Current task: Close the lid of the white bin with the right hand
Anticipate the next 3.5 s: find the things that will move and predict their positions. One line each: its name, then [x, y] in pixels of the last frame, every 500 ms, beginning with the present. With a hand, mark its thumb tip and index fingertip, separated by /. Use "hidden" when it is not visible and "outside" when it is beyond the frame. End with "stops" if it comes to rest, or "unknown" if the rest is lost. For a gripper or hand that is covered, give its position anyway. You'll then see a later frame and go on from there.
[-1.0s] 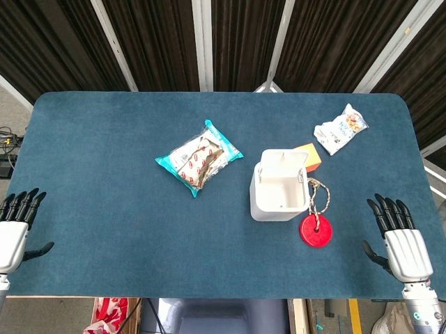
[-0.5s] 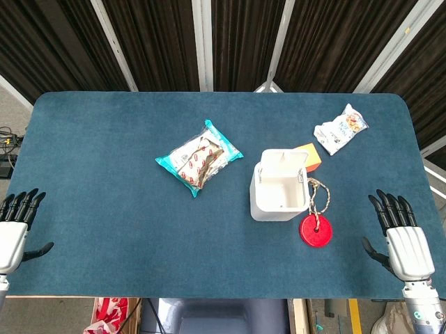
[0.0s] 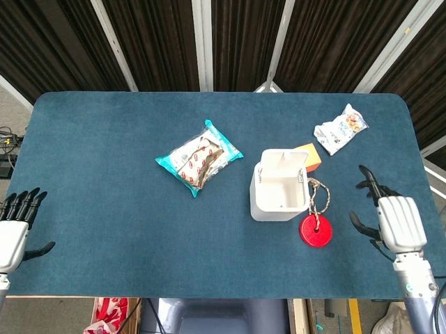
right robot hand: [351, 212]/[360, 166] [335, 178]/[329, 146] [305, 173]/[299, 142] [299, 185]/[289, 164] [298, 203]/[287, 182] [296, 218]/[283, 197] [294, 222]/[280, 200] [302, 213]/[291, 186]

